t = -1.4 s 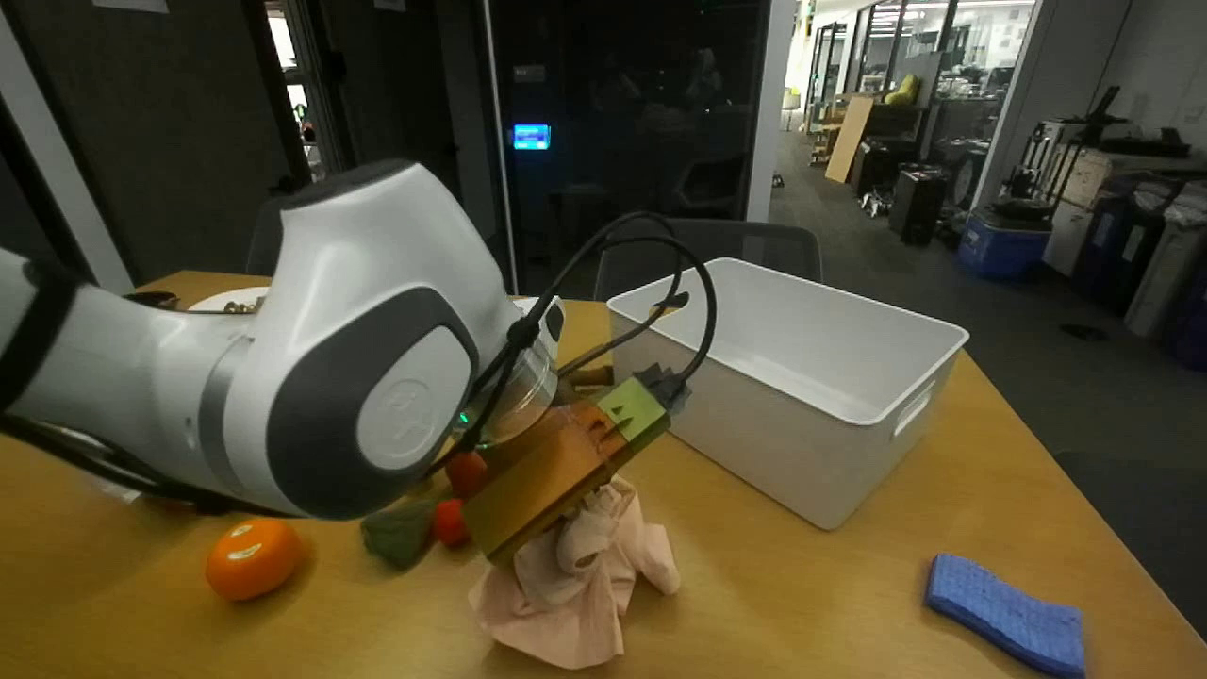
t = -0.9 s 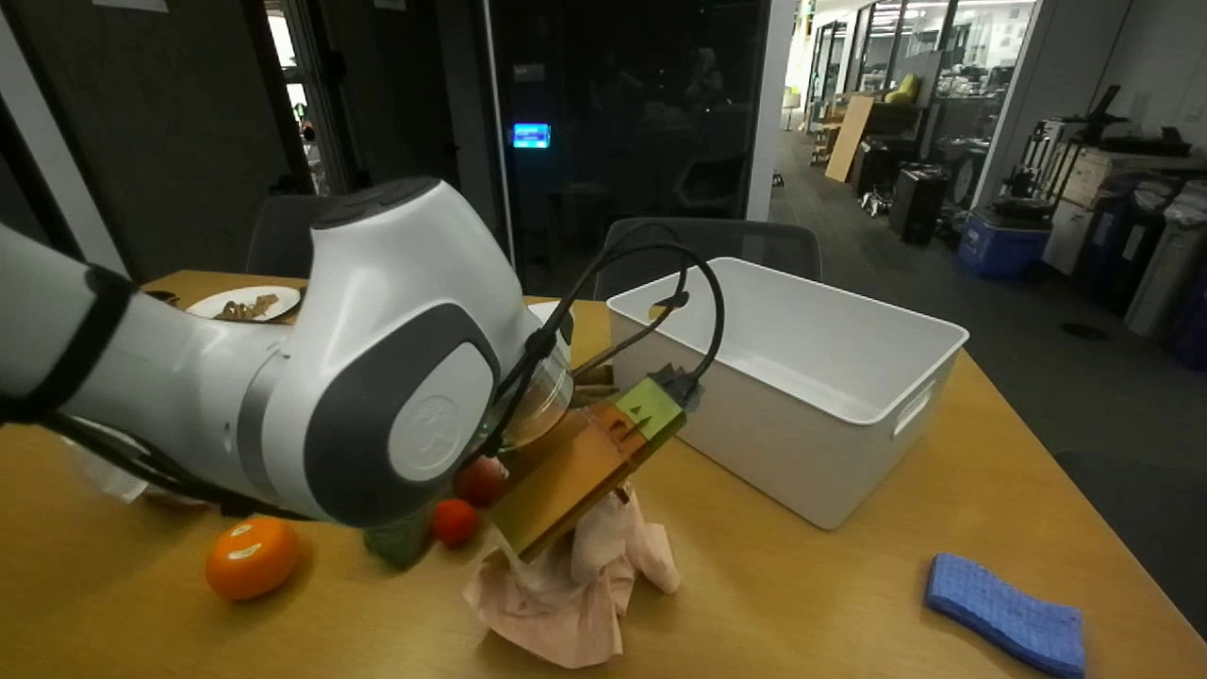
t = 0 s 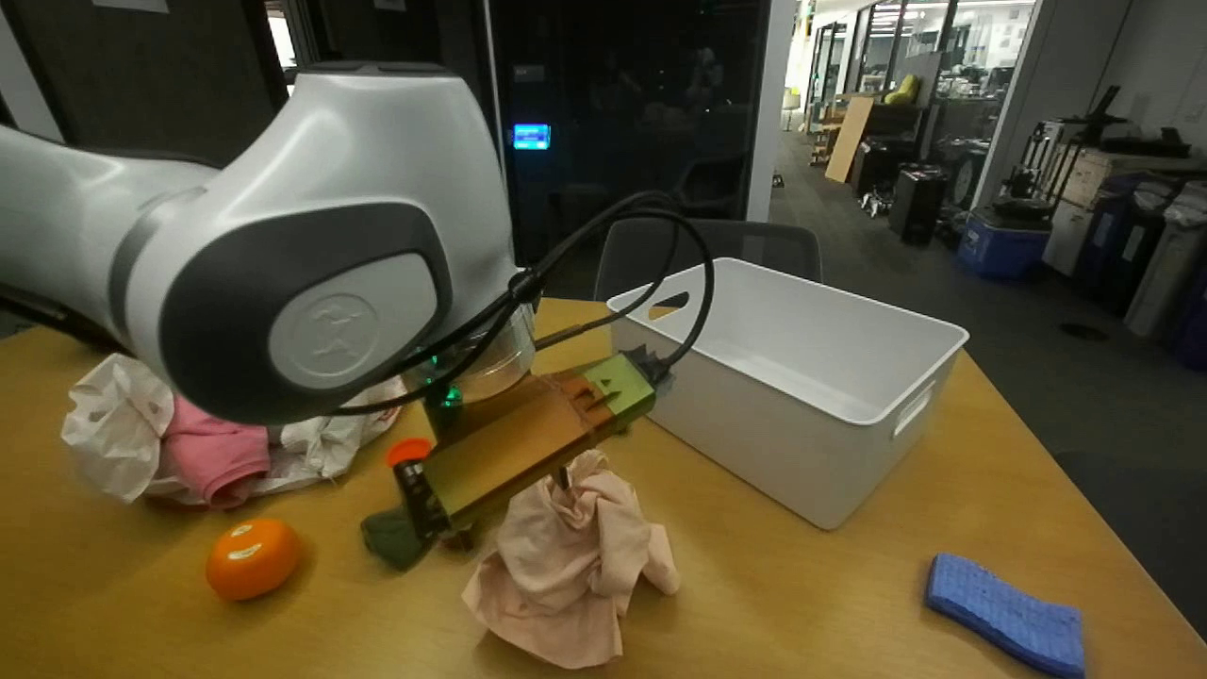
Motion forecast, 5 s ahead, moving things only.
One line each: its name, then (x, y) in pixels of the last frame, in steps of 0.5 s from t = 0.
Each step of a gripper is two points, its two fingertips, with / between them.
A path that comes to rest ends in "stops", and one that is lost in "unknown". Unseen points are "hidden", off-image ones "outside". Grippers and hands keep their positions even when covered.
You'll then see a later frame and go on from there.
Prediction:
peach cloth: (570, 562) (570, 565) (577, 575) (584, 584) (590, 592) (593, 587) (547, 541) (442, 485) (338, 428) (248, 393) (216, 446)
gripper: (558, 488)/(471, 544) (569, 481)/(491, 536) (589, 510)/(519, 563) (610, 544)/(543, 595) (604, 563)/(561, 595) (578, 575)/(573, 579) (526, 523)/(526, 524) (468, 414)/(464, 417) (341, 376)/(338, 379) (224, 380)/(220, 384) (194, 439)/(189, 444)

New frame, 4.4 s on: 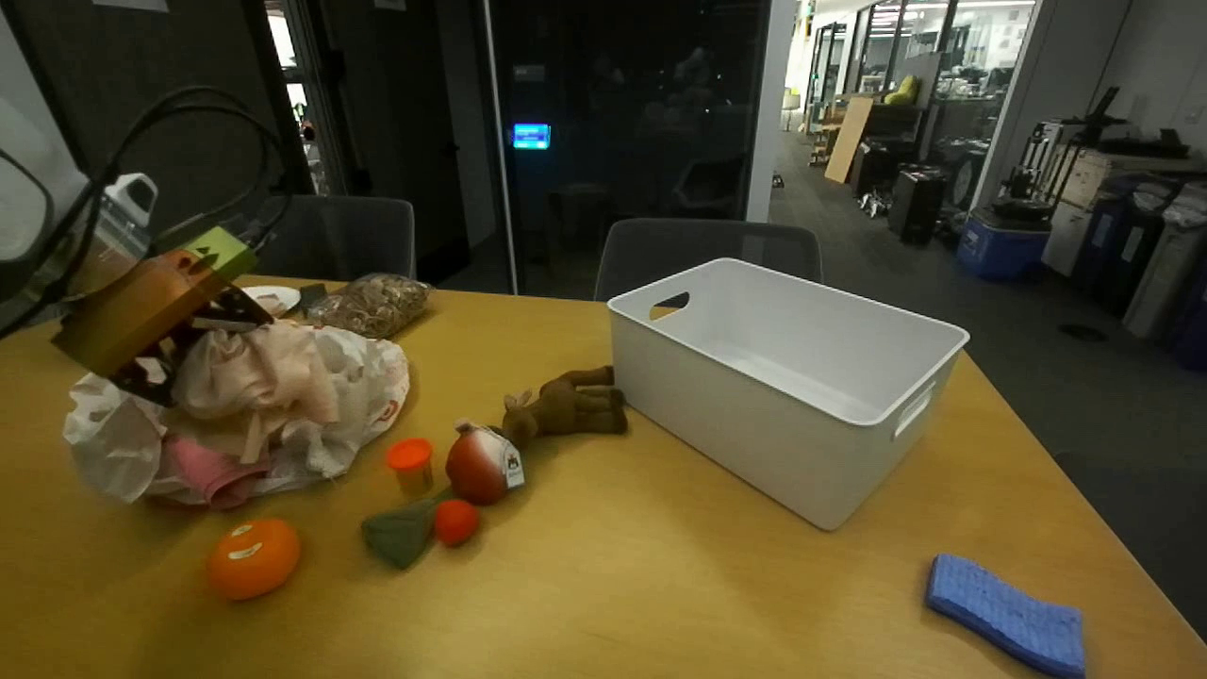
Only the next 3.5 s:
peach cloth: (255, 383) (222, 435) (191, 447) (199, 398) (231, 383) (243, 386) (248, 391) (252, 396)
gripper: (241, 376)/(237, 379) (195, 424)/(190, 429) (169, 454)/(165, 459) (171, 393)/(168, 398) (219, 363)/(216, 368) (227, 417)/(223, 421) (249, 413)/(231, 426) (266, 361)/(207, 398)

